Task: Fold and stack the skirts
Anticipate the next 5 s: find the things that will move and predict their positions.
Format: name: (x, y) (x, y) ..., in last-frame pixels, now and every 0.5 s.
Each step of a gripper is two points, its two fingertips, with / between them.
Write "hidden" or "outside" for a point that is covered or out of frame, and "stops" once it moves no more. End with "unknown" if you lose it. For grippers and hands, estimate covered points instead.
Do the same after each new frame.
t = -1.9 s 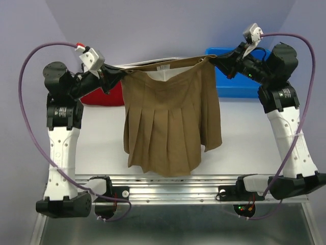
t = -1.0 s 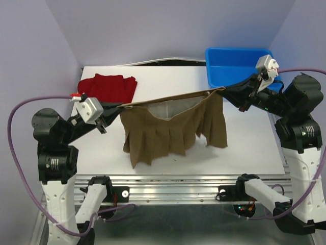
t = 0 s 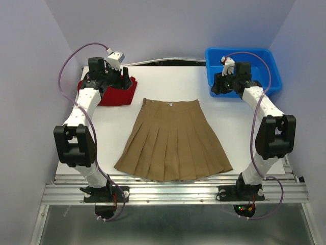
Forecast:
brown pleated skirt: (172, 146) (172, 146) (167, 140) (159, 131) (159, 131) (158, 130) (156, 130) (156, 130) (155, 134) (165, 124) (166, 123)
robot's left gripper: (123, 80)/(132, 83) (137, 120)/(141, 123) (149, 118)/(151, 119) (147, 103)/(152, 106) (147, 117)/(152, 120) (154, 111)/(156, 112) (159, 109)/(163, 112) (154, 123)/(158, 127) (155, 123)/(158, 126) (160, 120)/(163, 125) (187, 143)/(188, 151)
robot's right gripper: (212, 90)/(218, 88) (201, 118)/(202, 117) (199, 134)/(200, 133) (192, 130)/(192, 129) (203, 126)/(204, 126) (193, 153)/(193, 153) (195, 122)/(196, 121) (190, 130)/(191, 129) (194, 146)/(194, 146) (207, 118)/(211, 117) (214, 113)/(221, 112)

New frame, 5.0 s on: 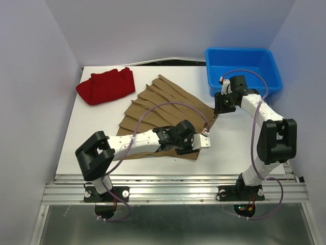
robot's left gripper: (187, 143)/(188, 151) (189, 150)/(189, 156) (189, 152)/(188, 158) (188, 154)/(188, 158) (185, 159)/(185, 160) (180, 163)/(180, 164) (165, 137)/(166, 143) (139, 143)/(140, 148) (152, 155)/(151, 159) (154, 154)/(154, 159) (142, 161)/(142, 166)
robot's right gripper: (214, 113)/(221, 112) (212, 116)/(219, 115) (211, 116)/(218, 115) (213, 117)/(214, 117) (218, 113)/(218, 113) (220, 123)/(220, 123) (216, 126)/(223, 121) (199, 130)/(203, 127) (196, 121)/(200, 118) (199, 125)/(204, 121) (204, 149)/(208, 147)

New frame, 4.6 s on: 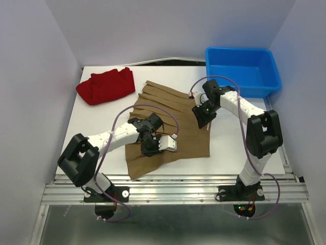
brown pleated skirt: (165, 128) (168, 128) (172, 128) (174, 129) (170, 136) (167, 143) (166, 144) (166, 145) (167, 146) (166, 146) (165, 139)
robot's left gripper: (151, 152)/(151, 157) (141, 159)/(140, 164) (133, 141)/(132, 147) (147, 113)/(149, 118) (144, 132)/(144, 133) (142, 106)/(145, 113) (143, 93)/(146, 99) (143, 102)/(145, 106) (144, 106)/(144, 107) (143, 107)/(143, 108) (143, 101)/(143, 102)
robot's right gripper: (200, 128)/(203, 125) (206, 151)/(209, 148) (209, 149)/(212, 145) (199, 114)/(203, 110) (191, 117)/(193, 115) (187, 125)/(192, 118) (194, 104)/(200, 96) (197, 111)/(201, 103) (202, 111)/(206, 104) (204, 114)/(207, 110) (205, 112)/(205, 112)

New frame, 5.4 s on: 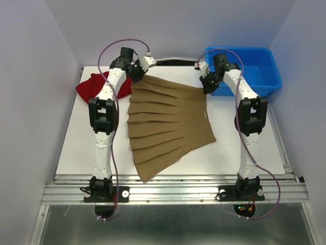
brown pleated skirt: (166, 124) (167, 129) (168, 135) (168, 134) (170, 134) (170, 138) (170, 140) (170, 140) (171, 131) (167, 133) (167, 133)
robot's left gripper: (140, 78)/(141, 79) (137, 90)/(138, 91) (144, 149)/(144, 150) (146, 153)/(147, 154) (147, 133)/(148, 134) (147, 164)/(147, 166) (146, 141)/(147, 152) (145, 142)/(147, 145) (149, 110)/(151, 113) (147, 99)/(151, 103) (144, 132)/(145, 133)
robot's right gripper: (207, 93)/(207, 93) (211, 95)/(211, 95) (214, 129)/(214, 129) (212, 129)/(212, 129) (215, 112)/(215, 112) (215, 143)/(216, 139) (215, 120)/(217, 107) (203, 122)/(204, 116) (208, 146)/(209, 140) (186, 143)/(188, 134) (187, 157)/(189, 150)

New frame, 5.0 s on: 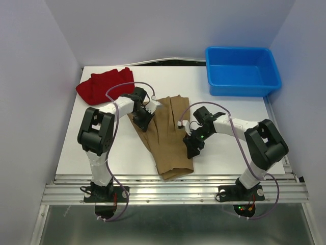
brown pleated skirt: (167, 133) (171, 123) (173, 121) (173, 121) (173, 121) (173, 122) stops
robot's left gripper: (145, 130)/(146, 131) (146, 112)/(151, 115) (145, 115)/(153, 112) (147, 116)/(154, 110) stops
robot's right gripper: (188, 158)/(190, 152) (185, 136)/(189, 129) (166, 139)/(172, 127) (162, 150)/(164, 136) (156, 158)/(157, 143) (158, 159)/(159, 152) (158, 154)/(158, 154) (158, 153)/(158, 153) (159, 154)/(159, 154) (160, 157)/(160, 157) (158, 163)/(160, 155)

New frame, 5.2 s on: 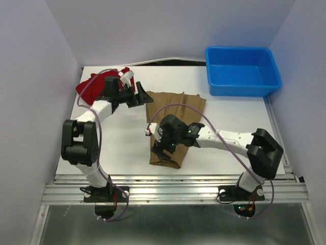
brown pleated skirt: (173, 125) (173, 125) (171, 123) (171, 121) (171, 121) (171, 122) (171, 124) (173, 133) (175, 140) (174, 145) (172, 151)
robot's left gripper: (143, 104)/(153, 101) (106, 91)/(122, 100) (132, 130)/(137, 147) (142, 144)/(141, 160) (153, 143)/(151, 158) (159, 150)/(158, 158) (161, 156)/(161, 156) (163, 167)/(163, 167) (167, 172)/(167, 172) (171, 148)/(171, 148) (171, 137)/(171, 137)
robot's right gripper: (158, 158)/(162, 144) (171, 157)/(176, 148) (169, 158)/(172, 152) (166, 147)/(170, 141) (160, 150)/(161, 149) (160, 150)/(161, 150) (160, 150)/(163, 149) (163, 116)/(170, 111) (166, 113)/(171, 109) (165, 128)/(166, 127) (161, 138)/(162, 137)

